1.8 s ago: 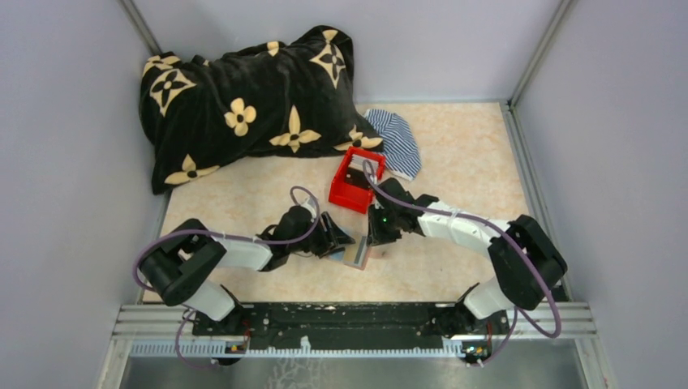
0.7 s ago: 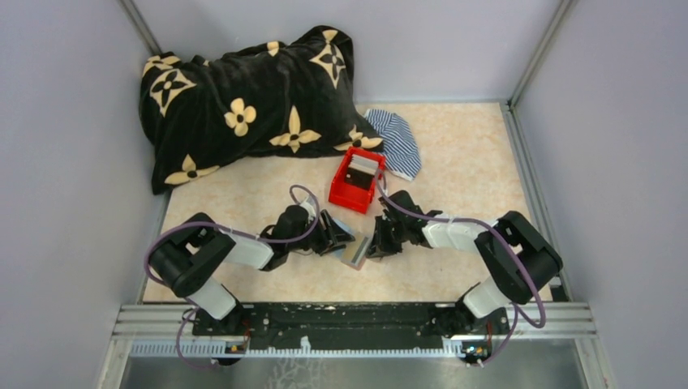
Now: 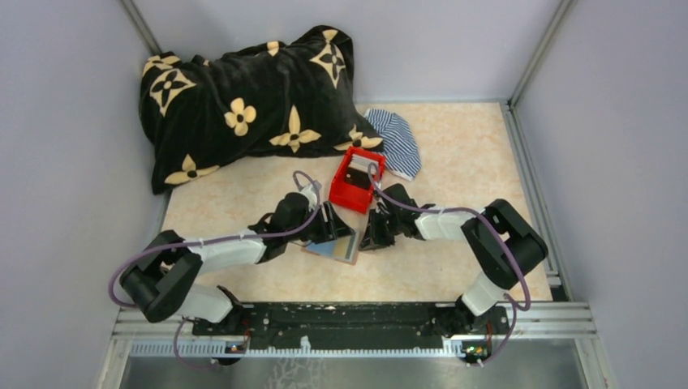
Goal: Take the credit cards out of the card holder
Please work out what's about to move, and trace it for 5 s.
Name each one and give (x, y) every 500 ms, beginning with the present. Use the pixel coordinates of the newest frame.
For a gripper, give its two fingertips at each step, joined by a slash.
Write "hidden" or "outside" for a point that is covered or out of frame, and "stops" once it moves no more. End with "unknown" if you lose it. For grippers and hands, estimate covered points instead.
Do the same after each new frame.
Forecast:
robot's left gripper: (341, 234)/(353, 231) (329, 235)/(341, 232) (335, 232)/(346, 230) (329, 243)/(341, 242) (333, 243)/(343, 243) (336, 244)/(344, 243) (341, 248)/(346, 246) stops
robot's right gripper: (360, 248)/(360, 248) (360, 247)/(360, 247) (359, 247)/(359, 247) (359, 247)/(359, 247) (359, 247)/(359, 247) (359, 247)/(359, 247) (358, 247)/(358, 247) (358, 247)/(358, 247) (359, 244)/(359, 244) (367, 236)/(367, 236) (362, 238)/(362, 238)

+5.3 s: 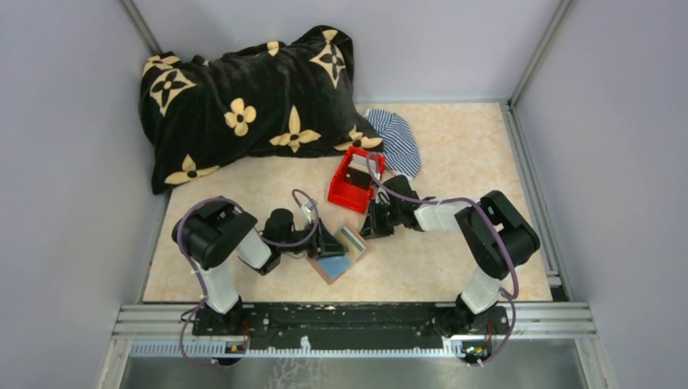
brown card holder with blue sleeves: (338, 254) (335, 253) (333, 252) (332, 253) (332, 253) (332, 253) (332, 254) (332, 254) (332, 254) (329, 258) (322, 256)
gold credit card: (348, 243) (347, 243) (346, 246) (346, 251) (346, 252) (345, 252) (345, 253) (345, 253) (345, 253) (342, 256) (335, 255)
robot's left gripper: (344, 252)/(348, 250) (344, 249)/(348, 246) (341, 250)/(345, 247) (339, 254)/(343, 251) (341, 254)/(344, 251) (340, 255)/(343, 252) (339, 256)/(342, 253) (339, 256)/(342, 253) (339, 256)/(342, 253) (339, 257)/(342, 254) (334, 238)/(338, 237)
robot's right gripper: (359, 238)/(359, 238) (357, 239)/(357, 239) (354, 246)/(354, 246) (369, 247)/(369, 247) (363, 243)/(367, 243) (348, 242)/(354, 242) (347, 246)/(352, 245) (347, 245)/(353, 245) (349, 247)/(355, 246) (345, 248)/(351, 248) (341, 250)/(346, 250)

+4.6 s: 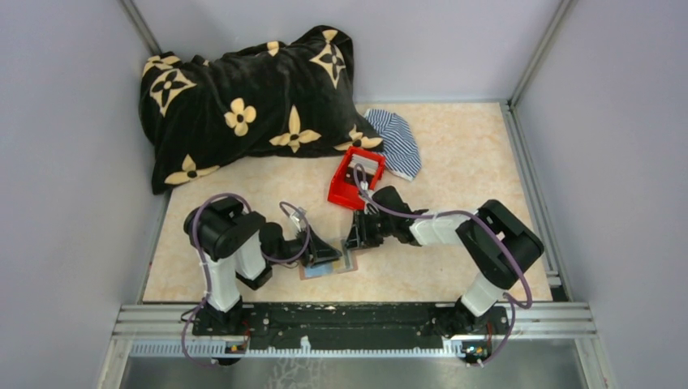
gold credit card: (341, 257) (332, 255) (331, 255) (331, 255) (331, 255) (330, 255) (327, 254) (325, 254) (321, 253) (317, 251) (314, 250)
robot's left gripper: (339, 258)/(342, 254) (329, 223)/(334, 223) (302, 253)/(311, 251) (291, 255)/(300, 252) (291, 255)/(301, 253) (293, 254)/(302, 252) (293, 254)/(303, 252) (294, 253)/(303, 251) (295, 252)/(304, 250) (291, 254)/(301, 253) (290, 255)/(299, 253)
robot's right gripper: (344, 248)/(349, 248) (339, 251)/(344, 251) (339, 251)/(344, 251) (339, 251)/(344, 251) (338, 251)/(343, 251) (336, 252)/(341, 252) (331, 251)/(335, 251) (328, 254)/(329, 254) (317, 252)/(323, 250) (312, 252)/(318, 251) (309, 248)/(315, 246)

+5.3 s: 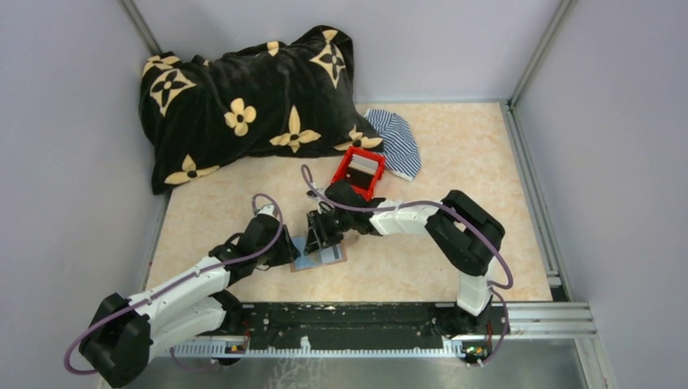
robot's left gripper: (289, 255)/(299, 253) (287, 255)/(297, 253) (283, 235)/(291, 233) (291, 256)/(299, 254) (296, 253)/(304, 251) (297, 244)/(305, 243) (302, 252)/(308, 251) stops
robot's right gripper: (305, 253)/(311, 251) (303, 252)/(310, 249) (307, 256)/(315, 254) (309, 257)/(317, 255) (311, 258)/(319, 256) (316, 256)/(324, 254) (314, 257)/(322, 256) (316, 258)/(320, 258) (319, 259)/(319, 259) (326, 257)/(326, 257) (326, 257)/(329, 257)

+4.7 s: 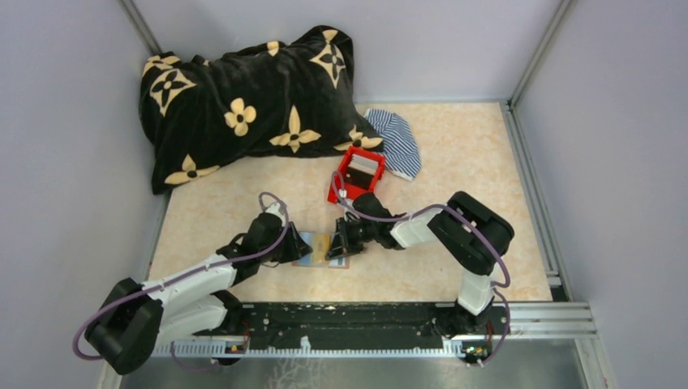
gold credit card: (320, 248) (319, 248) (319, 248) (318, 248) (317, 248) (320, 246) (329, 246) (336, 244) (337, 244) (337, 244) (342, 238)
robot's left gripper: (304, 250)/(311, 249) (304, 250)/(311, 249) (302, 251)/(309, 249) (302, 251)/(309, 249) (302, 251)/(309, 249) (300, 250)/(307, 248) (302, 249)/(309, 248) (309, 235)/(316, 234) (320, 240)/(326, 239) stops
robot's right gripper: (327, 257)/(327, 257) (326, 257)/(329, 257) (323, 257)/(324, 257) (322, 257)/(324, 257) (322, 258)/(322, 258) (326, 255)/(326, 255) (334, 257)/(334, 257) (341, 253)/(341, 253) (341, 254)/(341, 254) (342, 254)/(342, 254) (349, 254)/(349, 254)

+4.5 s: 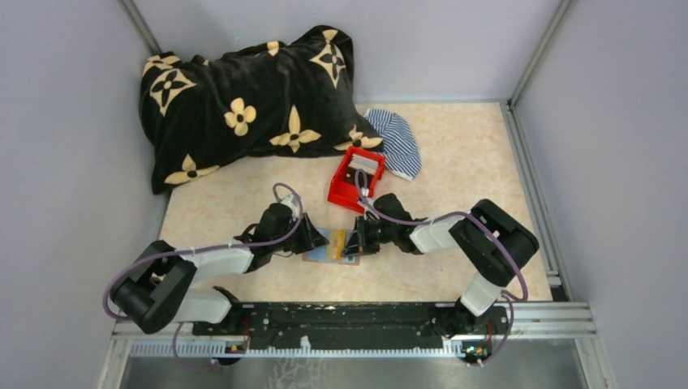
gold credit card: (338, 244) (342, 237) (347, 231) (351, 227) (354, 235) (355, 243) (356, 253) (357, 261) stops
robot's left gripper: (321, 244)/(328, 242) (323, 241)/(329, 239) (321, 238)/(331, 235) (326, 204)/(346, 209) (346, 201)/(349, 220) (351, 215)/(342, 237) (359, 229)/(346, 246) (361, 243)/(351, 253) (357, 257)/(356, 258) stops
robot's right gripper: (342, 254)/(342, 254) (349, 254)/(349, 254) (358, 250)/(358, 250) (358, 236)/(358, 236) (367, 246)/(367, 246) (367, 252)/(367, 252) (369, 267)/(369, 267) (368, 270)/(368, 270) (367, 269)/(367, 269) (366, 265)/(367, 265) (359, 258)/(359, 258)

